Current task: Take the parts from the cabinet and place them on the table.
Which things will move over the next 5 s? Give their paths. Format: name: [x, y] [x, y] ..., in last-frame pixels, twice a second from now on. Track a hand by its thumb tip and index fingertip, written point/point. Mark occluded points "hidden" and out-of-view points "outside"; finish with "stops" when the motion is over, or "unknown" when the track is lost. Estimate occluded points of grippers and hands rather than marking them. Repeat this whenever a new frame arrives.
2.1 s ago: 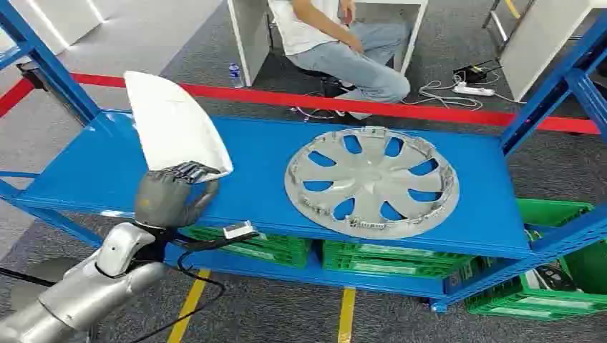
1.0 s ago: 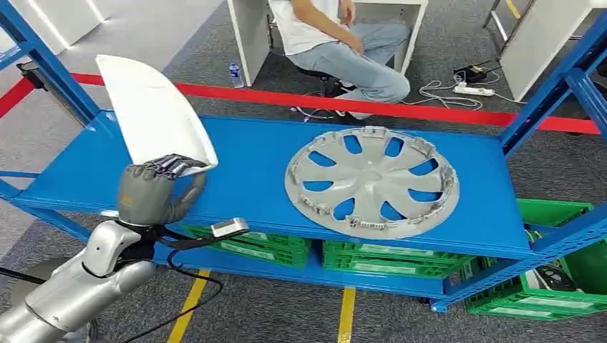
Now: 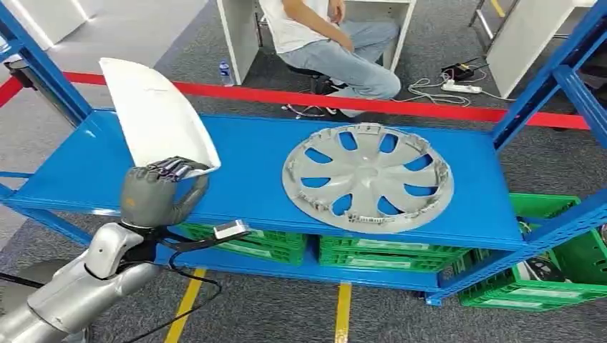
white curved plastic cover: [158, 123] [153, 123] [153, 125] [132, 124] [125, 130] [116, 132] [113, 135] [114, 137] [111, 137] stops
left robot hand: [203, 173]/[210, 168] [198, 174]/[204, 168] [197, 174]/[203, 168] [180, 172]/[185, 166] [172, 174]/[177, 169] [164, 178]/[169, 171] [162, 180]/[166, 173] [161, 182]/[165, 175] [158, 182]/[163, 175] stops

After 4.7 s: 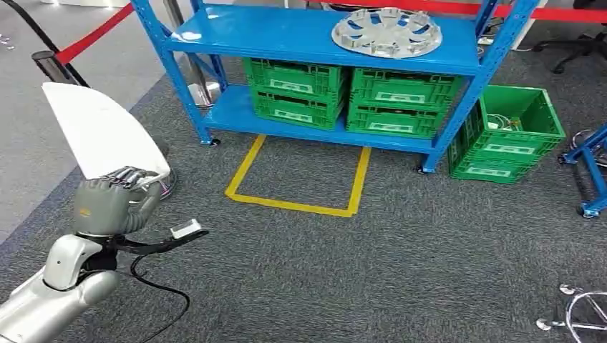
white curved plastic cover: [105, 136] [106, 138] [107, 139] [107, 139] [107, 139] [108, 139] [105, 138] [108, 141] [105, 144] [117, 150] [127, 159]

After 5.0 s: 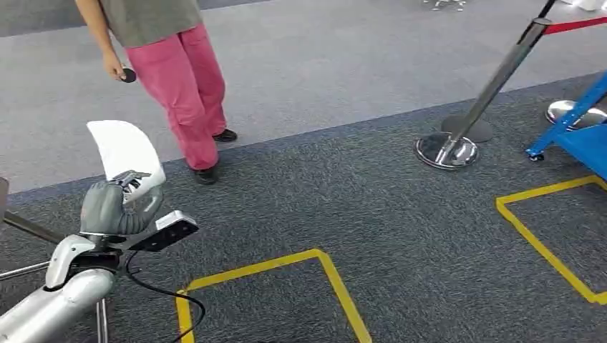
white curved plastic cover: [127, 159] [129, 162] [134, 165] [140, 167] [146, 169] [149, 171] [147, 173] [144, 173] [140, 173] stops
left robot hand: [155, 187]/[151, 174] [154, 188]/[148, 174] [154, 188]/[147, 173] [156, 187]/[148, 173] [158, 187]/[149, 173] [159, 188]/[148, 174] [157, 189]/[147, 175] [154, 190]/[144, 176] [150, 188]/[140, 175] stops

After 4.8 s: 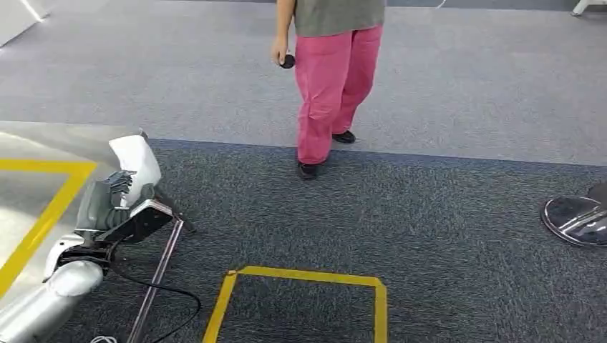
white curved plastic cover: [137, 171] [138, 170] [139, 169] [138, 169] [135, 168] [131, 167] [126, 168] [119, 171] [110, 174] [102, 169] [92, 164]
left robot hand: [147, 186]/[137, 172] [148, 185]/[138, 172] [150, 185]/[139, 172] [149, 185]/[138, 171] [146, 184]/[135, 170] [144, 183]/[133, 170] [141, 184]/[130, 172] [136, 187]/[125, 175] [127, 189]/[115, 176] [120, 186]/[109, 173] [114, 184]/[102, 171]

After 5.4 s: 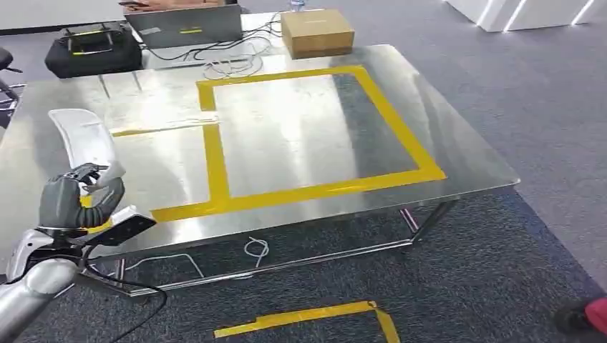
white curved plastic cover: [87, 150] [134, 156] [168, 164] [189, 165] [211, 167] [224, 164] [235, 161] [240, 163] [236, 174] [234, 176] [234, 179]
left robot hand: [117, 179]/[107, 168] [151, 193]/[151, 183] [180, 204]/[184, 194] [201, 208]/[205, 198] [222, 211]/[226, 202] [235, 207]/[241, 198] [247, 200]/[255, 191] [254, 198]/[262, 190] [250, 206]/[258, 199] [249, 208]/[258, 202] [257, 219]/[261, 188]

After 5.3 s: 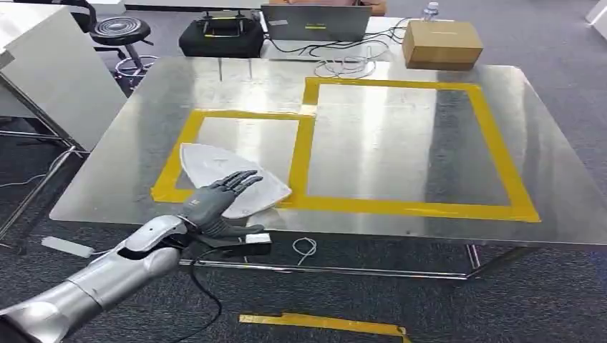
white curved plastic cover: [233, 181] [234, 181] [234, 181] [237, 181] [264, 180] [307, 181] [373, 193] [420, 208] [481, 236] [527, 268] [561, 293]
left robot hand: [263, 227]/[263, 177] [230, 197]/[227, 148] [198, 174]/[192, 125] [174, 179]/[168, 134] [171, 192]/[167, 148] [163, 194]/[157, 150] [155, 204]/[146, 163] [132, 229]/[117, 199] [136, 262]/[118, 243] [140, 288]/[123, 277] outside

